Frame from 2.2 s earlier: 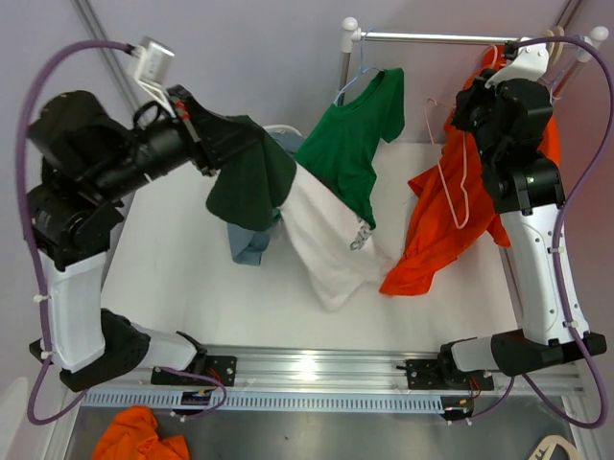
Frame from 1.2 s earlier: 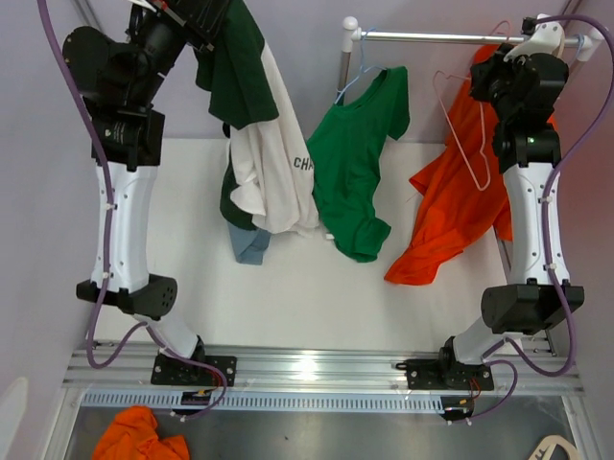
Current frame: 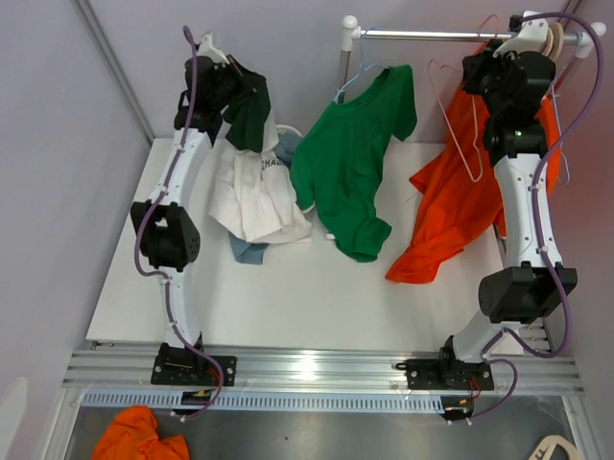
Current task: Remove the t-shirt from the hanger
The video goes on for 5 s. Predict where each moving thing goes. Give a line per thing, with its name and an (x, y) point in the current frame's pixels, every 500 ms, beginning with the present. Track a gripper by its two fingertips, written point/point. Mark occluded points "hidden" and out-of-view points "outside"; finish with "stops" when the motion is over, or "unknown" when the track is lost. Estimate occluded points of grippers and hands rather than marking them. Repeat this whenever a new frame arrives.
white t-shirt with dark green sleeves: (257, 178) (258, 191) stops
green t-shirt: (351, 161) (351, 161) (351, 161) (351, 161) (351, 161) (355, 170) (357, 174) (358, 176) stops
robot's left gripper: (263, 80)/(263, 80) (267, 141)/(268, 141) (252, 146)/(275, 129) (254, 109)/(283, 98) (288, 129)/(316, 122) (314, 141)/(343, 139) (325, 140)/(354, 140) (325, 141)/(355, 142) (323, 140)/(353, 141) (313, 135)/(345, 137) (294, 134)/(328, 137)
robot's right gripper: (467, 60)/(467, 60) (464, 57)/(464, 57) (457, 61)/(469, 62) (455, 57)/(474, 60) (391, 71)/(410, 71) (364, 76)/(381, 76) (357, 75)/(373, 75) (354, 79)/(367, 78) (357, 74)/(367, 74) (366, 65)/(366, 65) (375, 59)/(375, 59)

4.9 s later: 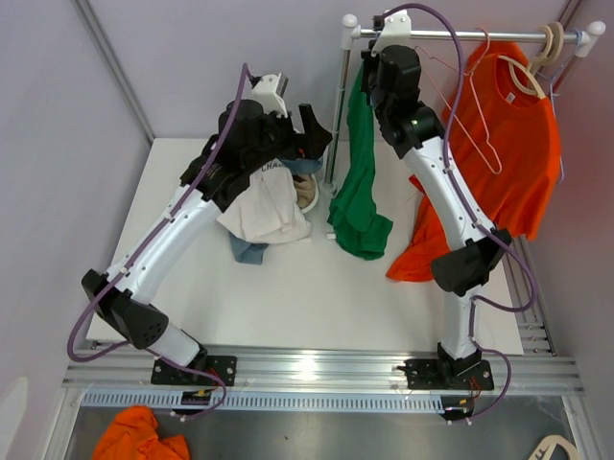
green t-shirt: (362, 175) (372, 170) (362, 218) (365, 224) (364, 221) (369, 228) (370, 257) (370, 257) (359, 236) (328, 221) (295, 179)
blue wire hanger: (370, 80) (395, 81) (384, 158) (392, 167) (393, 165) (392, 157) (388, 165) (392, 170) (408, 179) (413, 157) (416, 117)
robot's left gripper: (297, 133)/(330, 136) (274, 130)/(311, 134) (310, 212)/(342, 239) (336, 249)/(362, 279) (359, 245)/(366, 252) (375, 278)/(375, 278) (383, 325)/(383, 325) (390, 304)/(390, 304) (358, 225)/(358, 225) (324, 172)/(324, 172) (314, 62)/(314, 62)
robot's right gripper: (372, 62)/(372, 62) (401, 56)/(401, 56) (401, 120)/(401, 120) (405, 120)/(405, 120) (401, 127)/(401, 127) (403, 118)/(403, 118) (400, 122)/(400, 122) (396, 127)/(396, 127) (422, 143)/(422, 143) (416, 126)/(416, 126) (419, 85)/(419, 85)

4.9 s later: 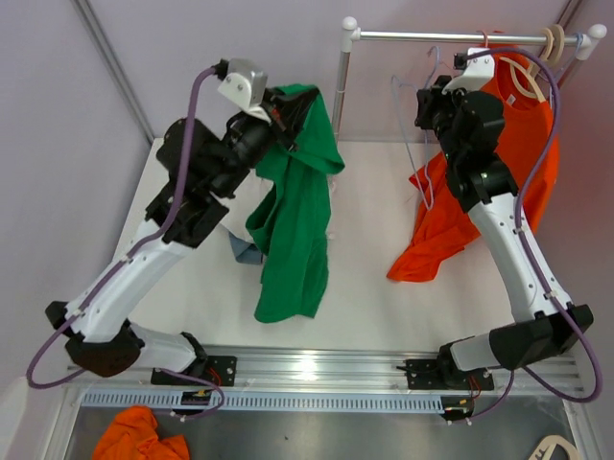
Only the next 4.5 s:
green t-shirt: (296, 203) (290, 98) (260, 119) (279, 148) (285, 160) (284, 161) (281, 160) (279, 159) stops
blue wire hanger: (416, 123) (417, 96) (421, 81) (427, 88) (429, 92) stops
robot's left gripper: (314, 86)/(314, 86) outside (247, 2)/(247, 2) (275, 99)/(275, 99) (282, 157)/(282, 157) (283, 174)/(285, 173) (272, 160)/(284, 155) (256, 137)/(280, 128) (235, 121)/(268, 113) (235, 195)/(267, 196)
robot's right gripper: (420, 92)/(420, 92) (423, 62)/(423, 62) (424, 48)/(424, 48) (427, 62)/(427, 62) (435, 67)/(435, 67) (434, 68)/(434, 68) (429, 70)/(437, 70) (434, 52)/(449, 53) (435, 71)/(475, 75) (406, 172)/(442, 171)

